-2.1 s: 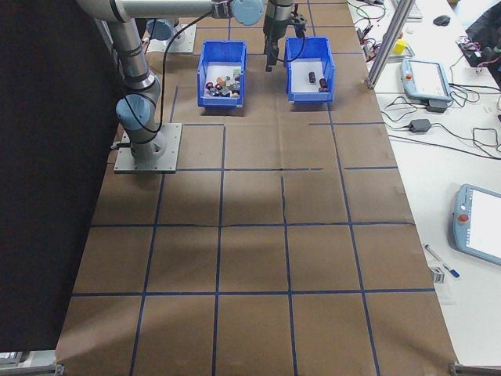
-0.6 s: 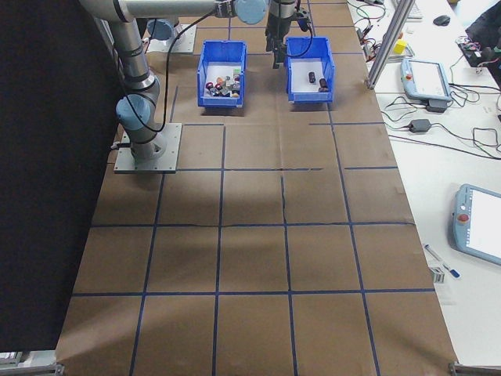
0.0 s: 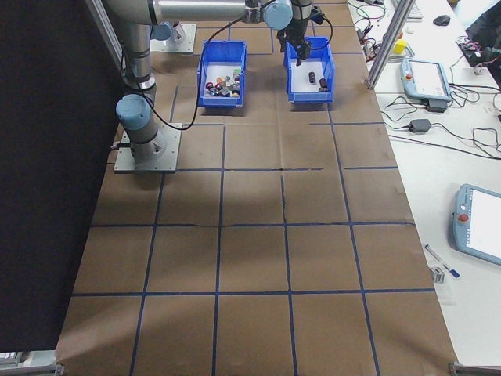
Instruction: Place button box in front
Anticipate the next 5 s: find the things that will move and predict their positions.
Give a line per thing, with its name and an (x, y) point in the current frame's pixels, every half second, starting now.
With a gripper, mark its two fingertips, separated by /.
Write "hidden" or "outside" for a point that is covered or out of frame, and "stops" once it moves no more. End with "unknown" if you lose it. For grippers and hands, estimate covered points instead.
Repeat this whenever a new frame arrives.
blue bin of colored buttons: (222, 74) (222, 74) (222, 74) (222, 74) (222, 74) (223, 73) (226, 70) (230, 67) (239, 62) (264, 51) (288, 52)
blue bin with black parts: (309, 70) (309, 70) (309, 70) (309, 70) (309, 70) (311, 72) (318, 79) (325, 87) (329, 97) (316, 115) (305, 127)
right gripper: (299, 64)/(283, 56) (299, 59)/(279, 54) (298, 54)/(275, 52) (297, 53)/(275, 53) (295, 57)/(277, 57) (294, 61)/(282, 61) (299, 67)/(290, 67) (304, 73)/(298, 73) (306, 81)/(302, 81) (293, 97)/(289, 97) (281, 107)/(277, 107)
left gripper: outside outside outside (200, 46)/(222, 46) (196, 51)/(217, 51) (195, 54)/(214, 54) (199, 53)/(213, 53) (204, 51)/(212, 51) (213, 47)/(217, 47) (239, 33)/(243, 33) (264, 34)/(268, 34)

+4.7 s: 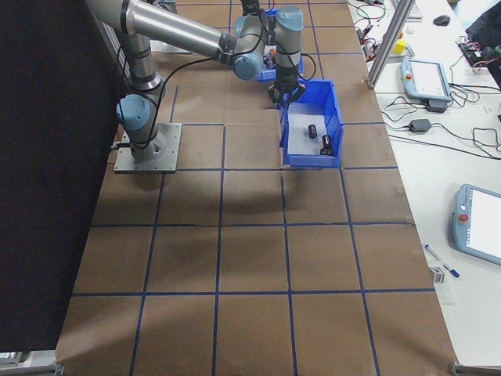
blue bin of colored buttons: (276, 46) (297, 57) (311, 65) (310, 70) (309, 74) stops
blue bin with black parts: (311, 124) (300, 129) (289, 133) (279, 131) (269, 130) (261, 124) (252, 117) (245, 109) (240, 100) (235, 91) (234, 87)
right gripper: (287, 104)/(283, 104) (277, 110)/(272, 110) (266, 113)/(262, 113) (256, 112)/(252, 112) (246, 111)/(242, 111) (238, 105)/(234, 105) (231, 99)/(227, 99) (224, 92)/(220, 92) (219, 84)/(215, 84) (214, 75)/(210, 75) (213, 72)/(209, 72)
left gripper: (251, 27)/(255, 27) (274, 40)/(278, 40) (289, 50)/(294, 50) (287, 54)/(297, 54) (285, 57)/(299, 57) (282, 42)/(291, 40) (278, 24)/(281, 20) (275, 12)/(274, 6) outside outside outside

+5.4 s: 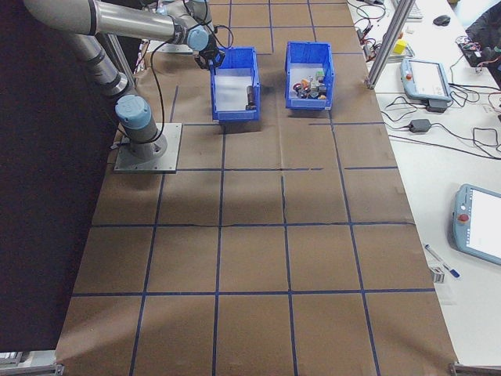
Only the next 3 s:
right gripper: (213, 70)/(208, 70) (219, 67)/(207, 67) (225, 65)/(206, 65) (235, 67)/(213, 65) (248, 72)/(228, 66) (255, 72)/(243, 65) (263, 71)/(258, 64)

